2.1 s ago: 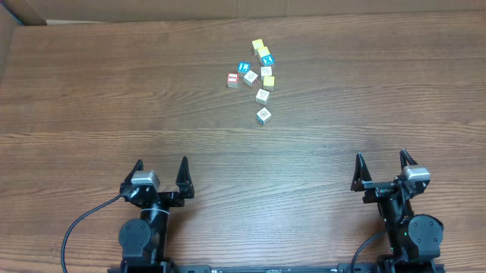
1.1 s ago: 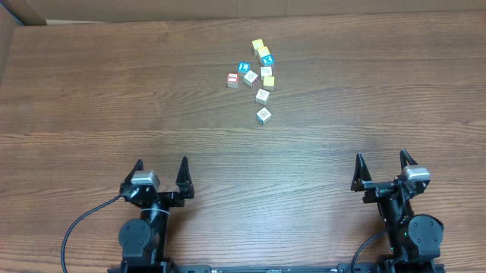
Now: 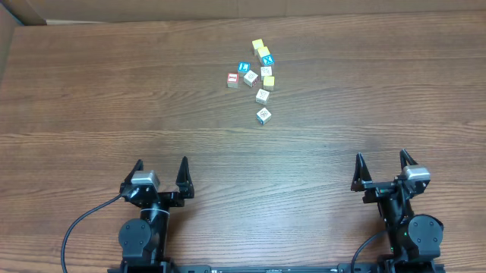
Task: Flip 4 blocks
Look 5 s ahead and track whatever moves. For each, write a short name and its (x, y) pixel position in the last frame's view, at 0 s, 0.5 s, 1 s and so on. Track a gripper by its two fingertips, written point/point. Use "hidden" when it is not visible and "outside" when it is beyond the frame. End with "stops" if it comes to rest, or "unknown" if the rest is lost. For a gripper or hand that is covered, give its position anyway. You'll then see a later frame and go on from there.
robot's left gripper: (144, 162)/(182, 159) (144, 162)/(182, 159) (144, 162)/(182, 159) (144, 162)/(182, 159) (147, 162)/(184, 160) (124, 160)/(170, 162) (122, 132)/(173, 134) (160, 120)/(193, 115) (177, 120)/(177, 120) (176, 124)/(178, 123) (160, 129)/(199, 119)
robot's right gripper: (360, 155)/(400, 151) (360, 155)/(400, 151) (360, 155)/(400, 151) (359, 155)/(400, 151) (353, 157)/(391, 151) (379, 149)/(423, 142) (375, 115)/(420, 116) (330, 99)/(360, 107) (335, 108)/(339, 110) (318, 100)/(349, 117) (330, 107)/(338, 111)

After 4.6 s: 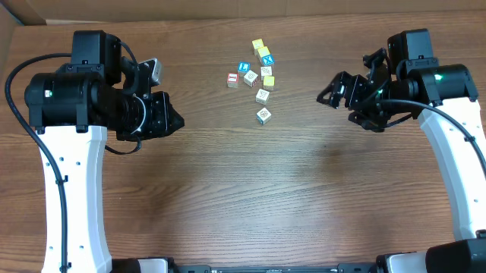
robot's left gripper: (175, 125)/(180, 123) (160, 128)/(199, 118) (179, 122)/(179, 122) (179, 122)/(179, 122) (179, 122)/(179, 122) (178, 123)/(180, 122) (159, 127)/(197, 118) (142, 129)/(183, 115) (135, 130)/(177, 115) stops
robot's right gripper: (320, 101)/(347, 116) (331, 107)/(337, 110) (332, 109)/(333, 109) (326, 109)/(326, 109) (294, 106)/(313, 113) (286, 109)/(315, 120) (282, 114)/(313, 125) (276, 106)/(308, 117) (267, 100)/(301, 111) (267, 85)/(301, 97) (267, 83)/(301, 94)

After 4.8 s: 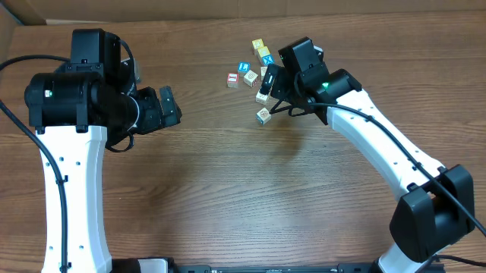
white letter block with yellow face: (262, 96) (262, 96) (262, 96) (262, 96) hidden hidden hidden (276, 145) (273, 148) hidden hidden
robot's right gripper: (267, 82)/(302, 93) (264, 87)/(297, 96) (260, 90)/(291, 99) (253, 85)/(284, 93) (263, 91)/(271, 93) (277, 75)/(286, 77) (287, 130)/(296, 131) (271, 138)/(280, 139) (260, 144)/(290, 147) (265, 127)/(294, 131) (274, 112)/(304, 113)

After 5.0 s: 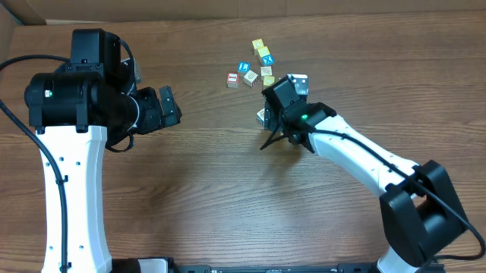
robot's right gripper: (274, 112)/(304, 113) (275, 120)/(292, 117) (279, 128)/(291, 125) (281, 132)/(291, 131) (272, 148)/(282, 148) (272, 155)/(282, 155) (270, 152)/(280, 152) (268, 152)/(283, 152) (267, 156)/(287, 156) (271, 155)/(282, 155) (270, 153)/(282, 154)

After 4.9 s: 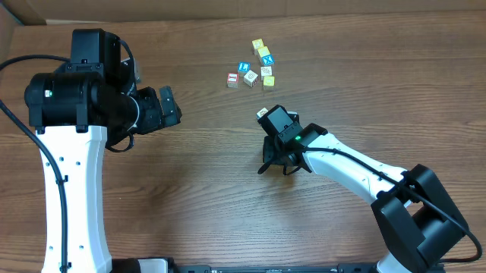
white letter block with blue face: (264, 116) (264, 116) (264, 116) hidden hidden hidden hidden hidden (220, 169) (202, 188) (202, 188)
robot's right gripper: (270, 153)/(282, 153) (272, 153)/(281, 154) (266, 149)/(288, 148) (255, 98)/(284, 97) (252, 113)/(278, 109) (255, 117)/(272, 114) (259, 116)/(268, 114) (249, 110)/(260, 109) (243, 143)/(262, 140) (211, 162)/(235, 154) (192, 192)/(217, 181)

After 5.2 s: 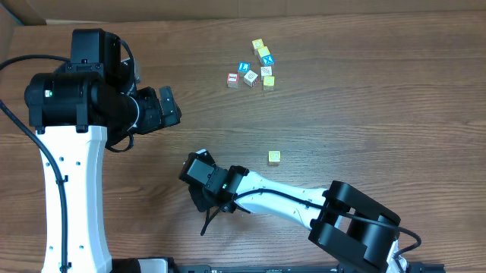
robot's right gripper: (198, 195)/(210, 188) (219, 172)/(227, 169) (212, 175)/(246, 162) (212, 193)/(227, 187) (218, 207)/(237, 191) (220, 213)/(237, 195) (223, 217)/(238, 197) (225, 215)/(238, 197) (226, 211)/(236, 197) (228, 210)/(236, 200) (228, 202)/(236, 193)

